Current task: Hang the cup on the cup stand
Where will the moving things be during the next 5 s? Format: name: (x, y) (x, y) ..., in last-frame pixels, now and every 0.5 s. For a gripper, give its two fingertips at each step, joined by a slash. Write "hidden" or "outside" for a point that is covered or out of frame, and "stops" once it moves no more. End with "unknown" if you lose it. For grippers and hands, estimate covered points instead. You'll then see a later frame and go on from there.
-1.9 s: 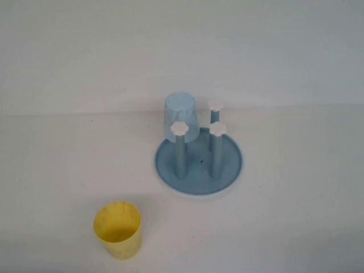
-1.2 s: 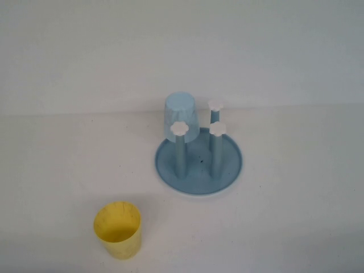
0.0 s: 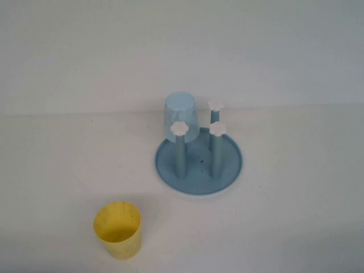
robot's left gripper: outside outside outside outside outside outside outside (40, 210)/(46, 213) (57, 202)/(77, 208) (95, 198)/(112, 207) (117, 220)/(117, 221)

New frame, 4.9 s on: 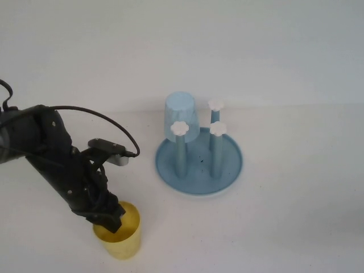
yellow cup: (118, 230) (146, 242) (170, 250) (181, 240) (186, 241) (186, 239) (193, 238) (202, 230) (195, 211) (187, 205) (184, 202)
robot's left gripper: (115, 217)/(117, 218) (127, 195)/(127, 195) (169, 245)/(169, 245) (168, 235)/(168, 235) (172, 229)/(172, 229) (178, 235)/(178, 235) (176, 234)/(178, 235) (145, 200)/(161, 213) (143, 178)/(156, 218) (157, 189)/(167, 231) (172, 186)/(181, 224)
robot's right gripper: outside outside (324, 223)/(324, 223) (247, 243)/(248, 209) (216, 269)/(220, 221) outside/(195, 232) outside/(195, 245) outside/(206, 236) (206, 263)/(213, 220) (189, 262)/(192, 213) (183, 255)/(187, 207)

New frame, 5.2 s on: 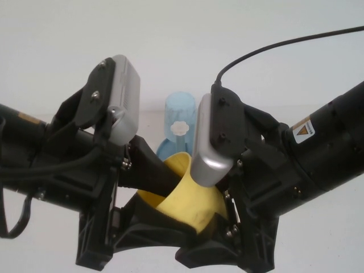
yellow cup: (183, 197) (182, 196) (181, 191) (179, 196) (172, 172) (165, 152) (160, 152) (161, 151) (189, 147) (204, 147) (211, 145)
robot's left gripper: (176, 186)/(185, 223) (177, 185)/(186, 223) (177, 205)/(179, 214) (172, 214)/(172, 217) (158, 184)/(158, 185) (155, 173)/(156, 174) (128, 153)/(129, 154) (176, 180)/(176, 181) (205, 167)/(205, 167) (210, 170)/(210, 171) (211, 163)/(211, 164)
robot's right gripper: (179, 253)/(184, 206) (178, 253)/(183, 206) (174, 249)/(180, 203) (178, 249)/(184, 200) outside/(245, 215) outside/(298, 237) (324, 148)/(322, 195) (284, 126)/(283, 177) (245, 106)/(247, 158) (236, 115)/(240, 166) (232, 120)/(236, 169)

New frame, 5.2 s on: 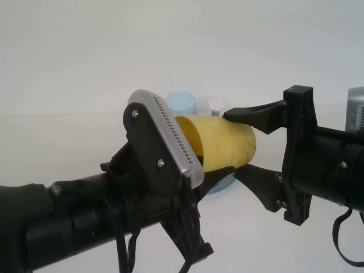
yellow cup: (214, 144) (213, 144) (219, 148) (255, 119) (303, 99) (317, 96) (288, 96) (250, 92) (216, 83) (215, 80) (222, 77)
robot's left gripper: (214, 165)/(215, 166) (218, 167)/(219, 168) (210, 157)/(232, 183) (193, 164)/(216, 187) (171, 152)/(186, 163) (175, 189)/(175, 189) (107, 178)/(107, 178) (60, 164)/(60, 164) (43, 176)/(43, 176) (41, 174)/(41, 174) (41, 174)/(41, 174)
robot's right gripper: (231, 120)/(236, 168) (232, 123)/(236, 163) (237, 119)/(245, 155) (262, 100)/(271, 134) (324, 69)/(357, 80) (327, 69)/outside (283, 93)/(321, 81) (233, 53)/(264, 51) (197, 69)/(222, 62) (200, 50)/(226, 42) (212, 64)/(239, 56)

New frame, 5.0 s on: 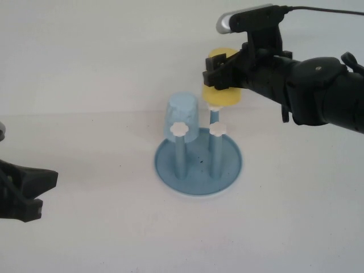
yellow cup: (222, 77) (215, 93) (219, 105) (216, 113) (214, 117) stops
robot's left gripper: (41, 174)/(41, 174) (41, 174)/(41, 174) (41, 174)/(41, 174) (47, 180)/(47, 180) (64, 164)/(64, 164) (62, 186)/(62, 186) (58, 179)/(58, 179) (50, 181)/(51, 181) outside outside outside
robot's right gripper: (212, 64)/(239, 56) (206, 80)/(231, 74) (207, 92)/(234, 85) (234, 63)/(262, 53) (338, 74)/(338, 74) outside outside stops

